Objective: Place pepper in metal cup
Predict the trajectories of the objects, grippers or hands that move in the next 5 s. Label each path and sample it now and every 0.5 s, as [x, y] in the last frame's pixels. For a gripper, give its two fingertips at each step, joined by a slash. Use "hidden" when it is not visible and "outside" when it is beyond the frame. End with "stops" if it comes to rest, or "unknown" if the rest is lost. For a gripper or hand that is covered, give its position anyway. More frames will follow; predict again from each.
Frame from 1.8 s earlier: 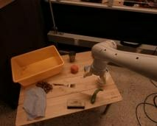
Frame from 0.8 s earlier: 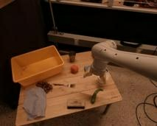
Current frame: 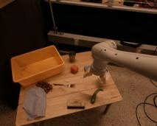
robot's right gripper: [86, 77]/[103, 81] [86, 77]/[103, 81] [85, 75]/[103, 79] [84, 75]/[102, 78] [87, 77]/[104, 81] [87, 83]/[104, 87] [87, 88]/[103, 92] [88, 89]/[104, 93] [88, 87]/[103, 92] [89, 88]/[102, 92] [93, 89]/[97, 90]

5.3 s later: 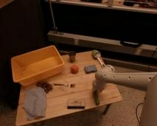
green pepper: [96, 97] [93, 95] [85, 87] [76, 75] [77, 65] [79, 62] [79, 58] [76, 52] [73, 52] [72, 51] [72, 50]
robot's right gripper: [95, 90]/[96, 90] [92, 88]/[93, 88] [83, 79]/[84, 80] [72, 68]/[73, 68] [76, 57]/[77, 57] [77, 55]/[78, 56] [79, 51]/[80, 51] [74, 46]/[75, 46] [72, 46]/[72, 46] [70, 44]/[71, 44] [69, 44]/[70, 44]

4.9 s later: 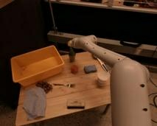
green pepper: [72, 50] [71, 50] [71, 50] [72, 49] [71, 49] [71, 46] [70, 45] [71, 46] [71, 47] [71, 48] [72, 49]
robot's right gripper: [70, 44]/[71, 44] [69, 44]/[70, 44] [70, 43]/[71, 43] [70, 43]/[71, 43] [70, 43]/[71, 43] [70, 39]/[70, 39] [69, 38]/[70, 38] [69, 39]/[70, 39] [70, 40]/[70, 40] [70, 41]/[70, 41] [68, 42]/[72, 42]

